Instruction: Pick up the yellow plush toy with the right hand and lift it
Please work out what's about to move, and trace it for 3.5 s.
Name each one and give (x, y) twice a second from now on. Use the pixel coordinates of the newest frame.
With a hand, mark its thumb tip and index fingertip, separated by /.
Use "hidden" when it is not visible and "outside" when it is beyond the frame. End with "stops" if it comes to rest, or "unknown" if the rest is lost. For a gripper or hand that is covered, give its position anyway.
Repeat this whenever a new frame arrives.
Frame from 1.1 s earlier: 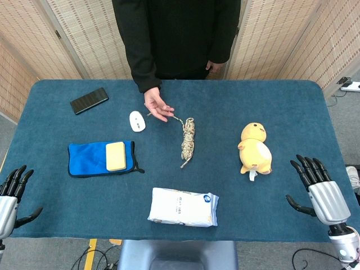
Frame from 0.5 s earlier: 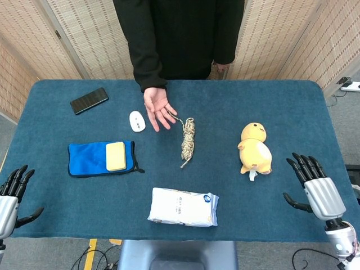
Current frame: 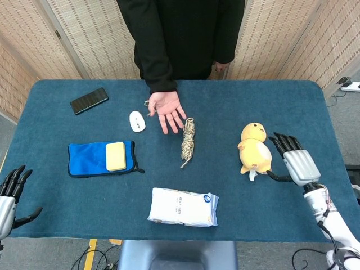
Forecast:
yellow plush toy: (255, 150) (255, 150) (251, 147) (254, 143) (234, 133) (194, 115) (183, 110) (179, 113)
right robot hand: (267, 172)/(269, 137) (260, 168)/(262, 137) (255, 164)/(255, 138) (260, 161)/(262, 136) (241, 155)/(241, 125) (201, 136)/(200, 106) (195, 136)/(196, 102) (220, 153)/(219, 118)
human hand on the left: (151, 116)/(166, 133) (150, 118)/(170, 136) (146, 119)/(166, 138) (150, 120)/(170, 139) (155, 122)/(174, 140) (158, 121)/(178, 139) (160, 117)/(178, 135) (161, 117)/(177, 135)

